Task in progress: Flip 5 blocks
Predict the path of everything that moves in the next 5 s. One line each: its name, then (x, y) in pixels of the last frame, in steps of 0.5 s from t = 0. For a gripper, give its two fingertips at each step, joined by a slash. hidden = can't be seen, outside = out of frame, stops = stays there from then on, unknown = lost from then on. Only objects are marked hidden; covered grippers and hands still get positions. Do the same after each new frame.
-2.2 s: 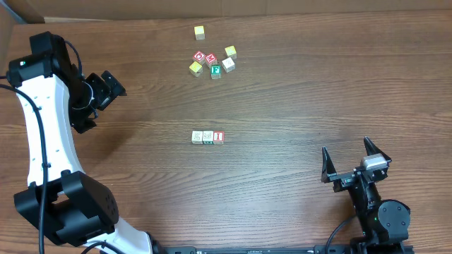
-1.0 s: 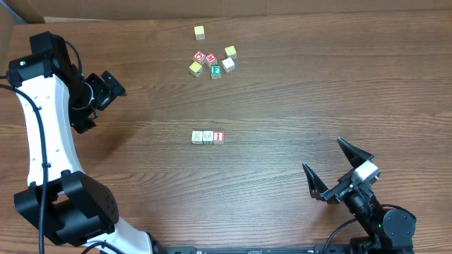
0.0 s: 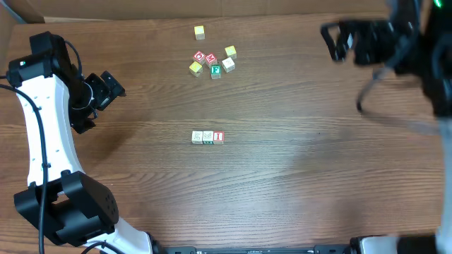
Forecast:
robot's right gripper: (324, 34)/(366, 30) (242, 28)/(274, 24) (222, 55)/(232, 53) (211, 66)/(225, 64) (201, 70)/(216, 66) (203, 66)/(219, 62) (208, 66)/(222, 62) (210, 68)/(222, 65) (212, 69)/(220, 67) (220, 54)/(228, 53) (249, 71)/(259, 70)

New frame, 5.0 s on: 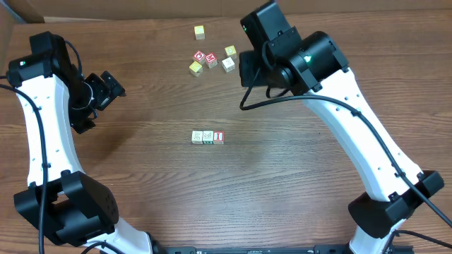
robot's right gripper: (249, 71)/(259, 70) (246, 113)/(254, 113) (239, 134)/(247, 135) (233, 137)/(248, 138) (235, 138)/(249, 139) (248, 136)/(248, 136) (248, 142)/(248, 142) (244, 137)/(244, 137) (245, 142)/(245, 142) (243, 140)/(243, 140) (239, 139)/(239, 139)

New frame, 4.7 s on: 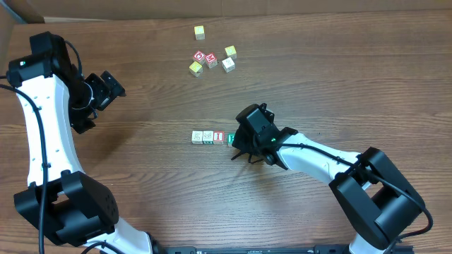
robot's right gripper: (241, 139)/(241, 139) (241, 142)/(241, 142) (240, 142)/(240, 142) (237, 140)/(237, 140) (240, 148)/(240, 148) (233, 152)/(233, 152) (230, 147)/(230, 147) (227, 152)/(227, 152) (241, 138)/(241, 138) (241, 111)/(242, 111) (240, 125)/(241, 125)

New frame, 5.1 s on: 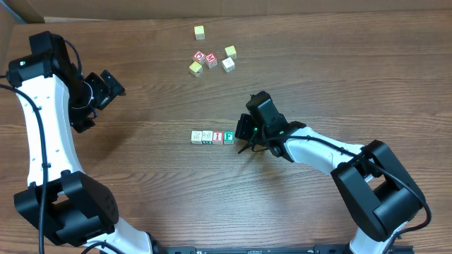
robot's right gripper: (239, 127)/(239, 127) (237, 133)/(238, 133) (236, 134)/(236, 134) (235, 134)/(235, 134) (234, 130)/(234, 130) (235, 133)/(235, 133) (233, 132)/(233, 132) (242, 89)/(255, 90) (228, 56)/(258, 49) (221, 61)/(244, 54) (221, 69)/(241, 61)

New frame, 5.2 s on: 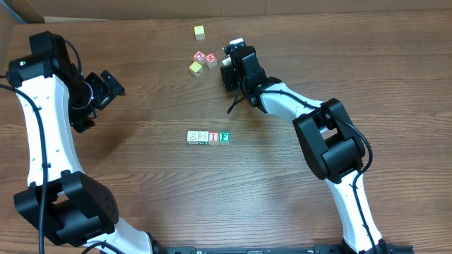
white picture block: (228, 64) (228, 64) hidden hidden hidden hidden hidden hidden (241, 140) stops
robot's right gripper: (223, 69)/(238, 63) (224, 67)/(237, 62) (223, 68)/(236, 63) (230, 64)/(238, 61) (257, 83)/(266, 82) (239, 133)/(247, 133) (241, 137)/(249, 137) (238, 137)/(250, 137) (236, 137)/(251, 137) (250, 130)/(253, 130) (254, 139)/(254, 139)

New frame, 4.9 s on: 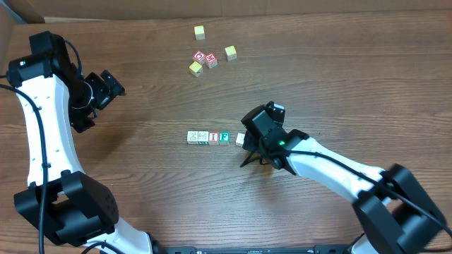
robot's right gripper: (256, 137)/(256, 137) (248, 139)/(248, 139) (245, 137)/(248, 137) (244, 135)/(247, 136) (242, 136)/(245, 137) (247, 146)/(247, 146) (239, 152)/(239, 152) (237, 149)/(237, 149) (235, 147)/(236, 147) (231, 151)/(232, 152) (238, 152)/(240, 152)

